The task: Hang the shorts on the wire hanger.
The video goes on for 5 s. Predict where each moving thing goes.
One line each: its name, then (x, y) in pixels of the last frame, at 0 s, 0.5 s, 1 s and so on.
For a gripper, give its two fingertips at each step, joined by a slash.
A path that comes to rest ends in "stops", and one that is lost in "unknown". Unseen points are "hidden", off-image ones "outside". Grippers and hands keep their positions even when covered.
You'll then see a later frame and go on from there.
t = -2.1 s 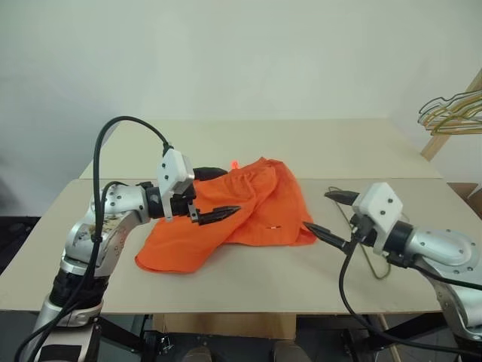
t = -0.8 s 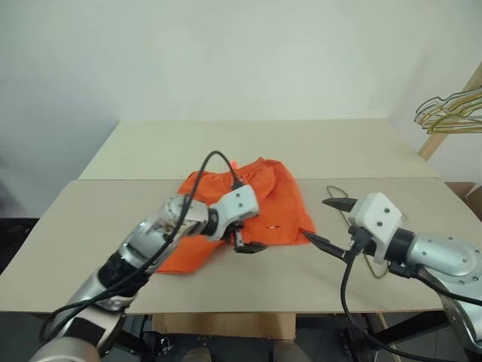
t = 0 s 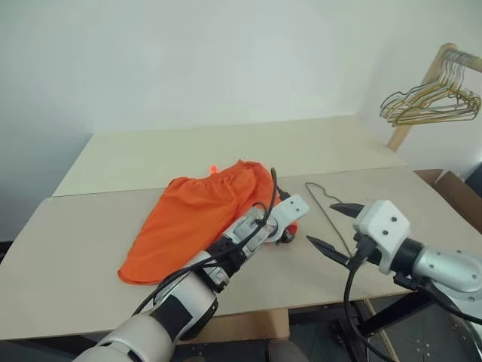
orange shorts: (208, 220) (194, 225) (183, 223) (177, 224) (173, 224) (186, 222) (230, 211) (228, 219) (221, 211) (215, 113) (235, 102)
green wire hanger: (345, 222) (332, 217) (337, 216) (352, 219) (354, 221) (359, 224) (361, 225) (355, 221) (352, 219) (352, 219) (342, 211)
left gripper: (294, 238)/(285, 220) (283, 228)/(281, 225) (221, 239)/(219, 236) (176, 269)/(177, 263) (164, 271)/(164, 264) (165, 261)/(165, 254) (189, 218)/(188, 213) (174, 245)/(174, 239) (158, 241)/(157, 235) (170, 36)/(169, 32) (180, 35)/(178, 32)
right gripper: (306, 235)/(329, 206) (307, 235)/(331, 205) (298, 239)/(316, 208) (275, 232)/(275, 201) (255, 219)/(252, 195) (271, 218)/(270, 215) (315, 210)/(315, 205) (315, 235)/(314, 229) (308, 225)/(307, 218) (303, 76)/(304, 72) (323, 86)/(326, 82)

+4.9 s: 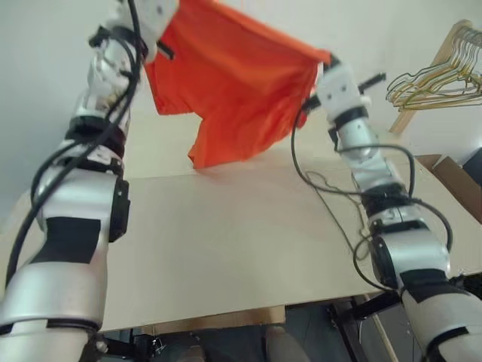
orange shorts: (233, 83) (241, 176) (233, 222) (235, 236) (240, 238) (235, 241) (235, 241) (235, 241) (230, 244) (220, 248) (210, 253)
green wire hanger: (344, 213) (331, 205) (347, 216) (347, 216) (353, 219) (351, 217) (354, 216) (360, 216) (356, 157) (308, 134) (279, 139)
left gripper: (179, 2)/(178, 0) (182, 167)/(179, 162) (172, 275)/(173, 269) (181, 317)/(187, 305) (185, 308)/(189, 275) (192, 216)/(190, 188) (226, 216)/(223, 189) (230, 213)/(227, 186) (238, 188)/(233, 162) (241, 147)/(229, 121) (237, 174)/(233, 150)
right gripper: (326, 59)/(329, 55) (310, 195)/(313, 190) (305, 253)/(303, 246) (319, 265)/(313, 253) (350, 275)/(352, 239) (362, 244)/(384, 228) (364, 250)/(373, 244) (369, 251)/(371, 248) (375, 207)/(377, 202) (351, 170)/(354, 165) (333, 163)/(336, 159)

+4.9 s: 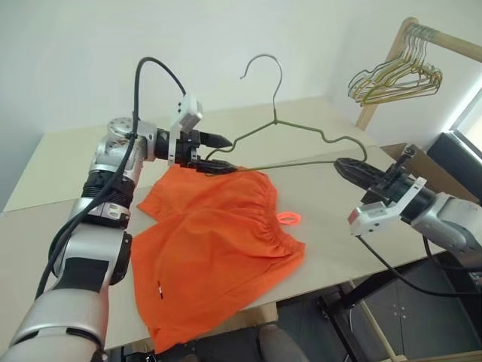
orange shorts: (211, 253) (207, 254) (206, 255) (204, 256) (215, 250) (222, 246) (225, 245) (227, 243) (229, 243) (235, 241) (241, 240)
green wire hanger: (280, 140) (277, 138) (275, 140) (260, 152) (260, 179) (259, 178) (276, 181) (347, 207) (361, 223) (361, 227) (361, 231)
left gripper: (239, 169)/(233, 144) (231, 189)/(232, 169) (230, 182)/(230, 178) (217, 186)/(217, 181) (215, 198)/(215, 193) (215, 198)/(215, 194) (214, 205)/(215, 183) (212, 201)/(212, 169) (215, 210)/(214, 175) (211, 216)/(211, 181) (209, 219)/(209, 185)
right gripper: (334, 164)/(337, 159) (330, 163)/(333, 158) (329, 164)/(332, 159) (317, 212)/(330, 172) (313, 215)/(324, 182) (302, 211)/(306, 202) (311, 225)/(314, 222) (360, 266)/(363, 264) (374, 287)/(375, 285) (373, 290)/(374, 287) (376, 296)/(377, 293)

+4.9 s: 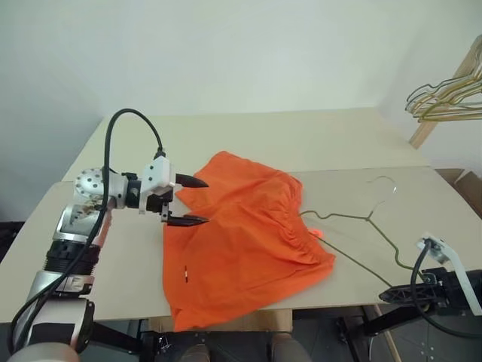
orange shorts: (241, 240) (240, 240) (238, 240) (237, 241) (229, 243) (221, 246) (217, 246) (214, 247) (212, 246) (218, 238) (225, 232)
green wire hanger: (363, 232) (352, 231) (340, 230) (328, 232) (325, 250) (322, 256) (314, 257) (306, 257) (304, 247) (304, 228) (309, 213)
left gripper: (209, 219)/(209, 186) (209, 219)/(209, 185) (209, 219)/(208, 184) (210, 219)/(209, 183) (216, 215)/(213, 179) (220, 212)/(217, 175) (219, 215)/(217, 178) (219, 218)/(217, 181) (221, 221)/(218, 184) stops
right gripper: (379, 297)/(380, 294) (364, 291)/(365, 288) (349, 285)/(350, 282) (331, 281)/(331, 278) (336, 308)/(337, 304) (336, 317)/(337, 314) (328, 317)/(328, 314) (319, 318)/(320, 314) (310, 298)/(311, 295) (302, 269)/(303, 266) (298, 248)/(299, 245)

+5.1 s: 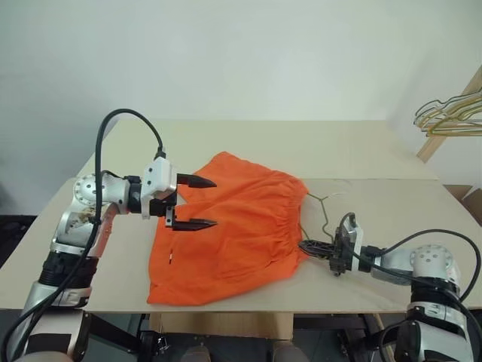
orange shorts: (226, 232) (225, 229) (216, 235) (210, 239) (203, 243) (198, 245) (200, 244) (202, 242) (202, 243) (202, 245) (217, 253)
green wire hanger: (310, 212) (304, 196) (267, 202) (254, 208) (253, 207) (250, 203) (249, 193) (247, 172) (248, 169) (249, 168) (243, 186)
left gripper: (218, 223)/(217, 186) (218, 221)/(218, 183) (216, 191)/(219, 151) (213, 214)/(230, 180) (215, 225)/(230, 197) (219, 207)/(221, 204) (218, 202)/(220, 199) (218, 192)/(219, 189) (219, 190)/(220, 187) (219, 189)/(221, 186) (213, 205)/(214, 202)
right gripper: (298, 246)/(299, 243) (297, 239)/(298, 236) (290, 232)/(291, 229) (292, 231)/(294, 228) (294, 231)/(296, 228) (296, 232)/(298, 227) (314, 232)/(321, 212) (333, 238)/(351, 219) (275, 236)/(295, 224) (264, 238)/(270, 232) (285, 234)/(286, 230)

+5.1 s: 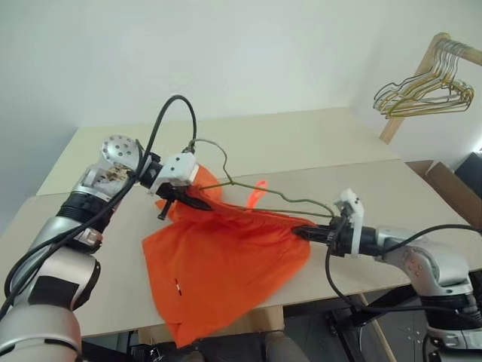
orange shorts: (222, 255) (226, 255) (230, 256) (231, 257) (232, 257) (233, 257) (233, 256) (229, 261) (227, 264) (227, 265) (230, 268)
green wire hanger: (241, 193) (239, 196) (237, 199) (238, 203) (238, 203) (237, 205) (235, 206) (230, 207) (227, 207) (226, 209) (227, 213)
left gripper: (210, 210)/(212, 207) (208, 211)/(210, 208) (208, 211)/(209, 208) (207, 215)/(209, 212) (208, 211)/(209, 208) (206, 212)/(207, 209) (203, 211)/(204, 208) (190, 222)/(192, 219) (183, 227)/(185, 224) (184, 225)/(185, 222) (188, 224)/(190, 221)
right gripper: (291, 232)/(293, 228) (298, 232)/(299, 229) (302, 232)/(303, 229) (303, 234)/(304, 231) (304, 234)/(304, 231) (304, 236)/(305, 233) (304, 239)/(305, 236) (303, 240)/(303, 237) (302, 240)/(302, 237) (300, 241)/(301, 238) (306, 250)/(307, 247)

